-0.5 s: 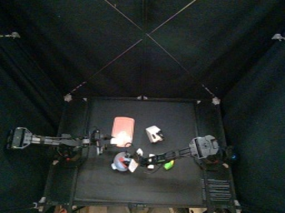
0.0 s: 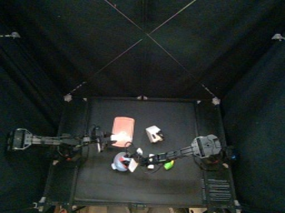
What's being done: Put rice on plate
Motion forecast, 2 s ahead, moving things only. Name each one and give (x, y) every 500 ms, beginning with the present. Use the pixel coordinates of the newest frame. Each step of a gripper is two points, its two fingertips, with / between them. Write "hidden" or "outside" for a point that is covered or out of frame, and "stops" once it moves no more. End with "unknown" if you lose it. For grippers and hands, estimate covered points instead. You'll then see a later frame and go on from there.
robot's left gripper: (115, 135)/(116, 143) (116, 130)/(118, 137) (121, 130)/(124, 137) stops
robot's right gripper: (121, 163)/(125, 155) (121, 164)/(124, 156) (125, 165)/(129, 157) stops

